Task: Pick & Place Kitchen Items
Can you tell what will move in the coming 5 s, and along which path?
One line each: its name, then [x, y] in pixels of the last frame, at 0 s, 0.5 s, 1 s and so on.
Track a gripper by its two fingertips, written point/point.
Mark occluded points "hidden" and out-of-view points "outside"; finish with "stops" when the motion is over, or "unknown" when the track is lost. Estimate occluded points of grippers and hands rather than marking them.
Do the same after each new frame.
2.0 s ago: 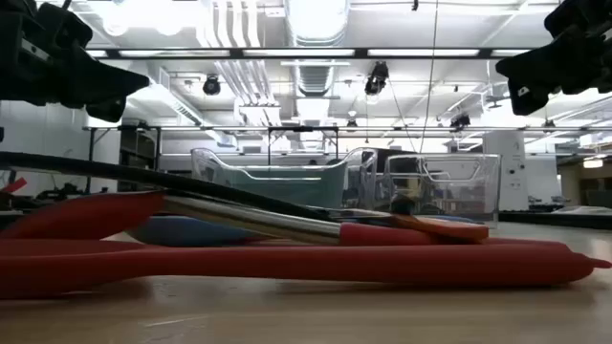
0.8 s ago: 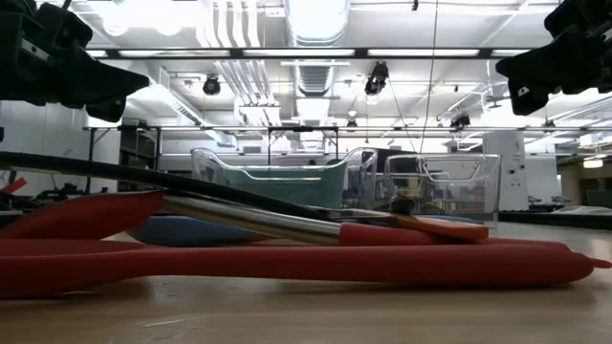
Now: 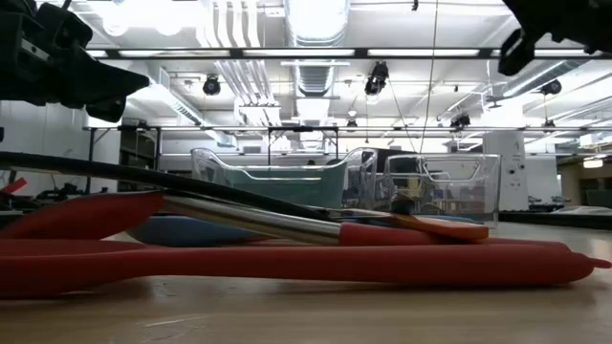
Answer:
robot's right gripper: outside outside [381, 93]/[381, 93] [394, 167]/[375, 169] [415, 227]/[385, 220] [401, 228]/[378, 221] [400, 228]/[382, 224] [402, 227]/[395, 226] [403, 229]/[375, 223] [401, 238]/[378, 233] [393, 233]/[387, 231]

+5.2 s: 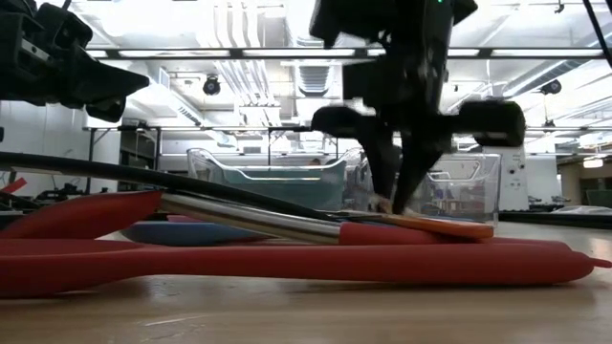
cream-handled knife: [377, 200] [366, 138] [365, 90] [389, 124] [412, 158] [434, 192] [449, 218] stops
robot's right gripper: [390, 216]/[382, 214] [368, 124]/[362, 125] [361, 96]/[360, 97] [405, 138]/[407, 138] [412, 176]/[415, 176] [417, 191]/[422, 190] [406, 181]/[408, 181] [364, 132]/[372, 136] [339, 112]/[352, 130] [340, 179]/[359, 190] [346, 220]/[362, 224]

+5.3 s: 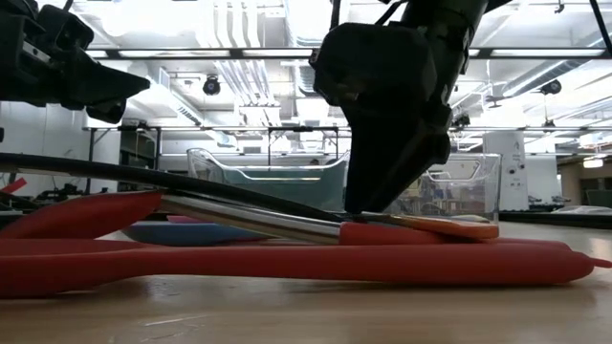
orange-handled knife: [420, 223] [423, 218] [427, 214] [426, 176] [420, 129] [417, 115] [435, 157] [446, 188] [449, 209] hidden hidden
robot's right gripper: [349, 214]/[364, 219] [353, 224]/[361, 226] [356, 224]/[358, 225] [362, 191]/[363, 191] [389, 130]/[390, 130] [399, 109]/[401, 109] [419, 164]/[420, 163] [423, 182]/[425, 182] [426, 190]/[430, 188] [404, 173]/[412, 171] [340, 107]/[352, 112]

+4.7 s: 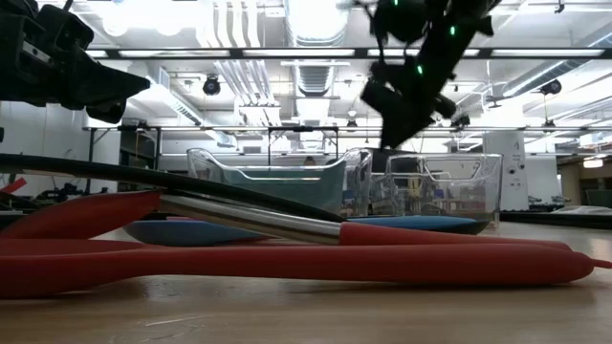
cream-handled knife: hidden hidden hidden hidden hidden hidden hidden hidden [267, 130] [320, 81] [348, 55]
robot's right gripper: [380, 151]/[390, 150] [321, 102]/[332, 108] [238, 139]/[251, 140] [186, 192]/[203, 191] [205, 214]/[228, 211] [210, 235]/[226, 231] [218, 235]/[223, 234] [215, 208]/[220, 207] [258, 137]/[263, 136] [309, 98]/[312, 96] [324, 54]/[327, 53]

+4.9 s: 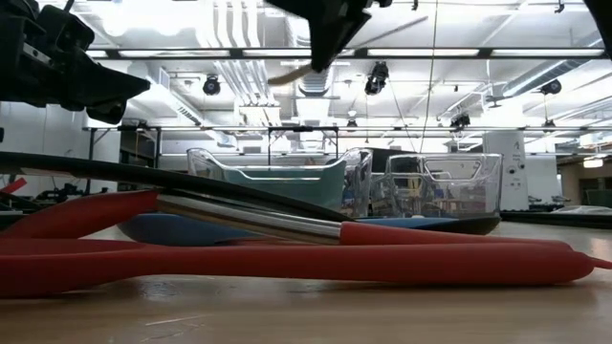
cream-handled knife: [338, 54] [384, 59] [430, 64] [429, 122] [428, 173] [427, 193] [427, 214] stops
robot's right gripper: [319, 70]/[322, 68] [375, 33]/[378, 32] [412, 76]/[416, 76] [405, 146]/[408, 146] [418, 179]/[422, 179] [419, 184]/[425, 183] [397, 165]/[401, 165] [343, 117]/[354, 122] [251, 86]/[275, 103] [245, 176]/[270, 179] [251, 198]/[281, 203]

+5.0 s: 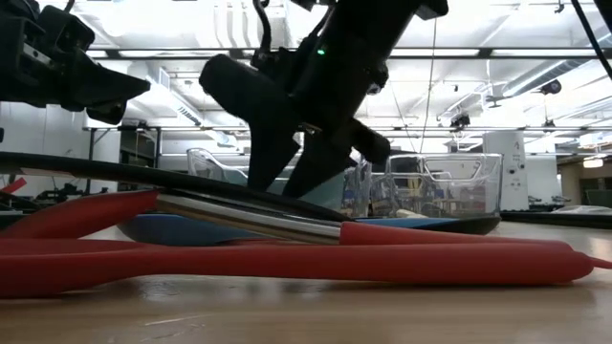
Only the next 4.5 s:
dark-handled knife: hidden hidden hidden hidden [365, 102] [396, 82] [414, 102] [421, 132] [424, 168] [432, 190]
robot's right gripper: [251, 198]/[281, 203] [259, 233]/[286, 232] [270, 229]/[277, 228] [267, 208]/[274, 208] [302, 124]/[307, 125] [371, 87]/[376, 87] [396, 113]/[399, 111] [408, 141]/[411, 140] [408, 174]/[411, 173] [416, 192]/[422, 190]

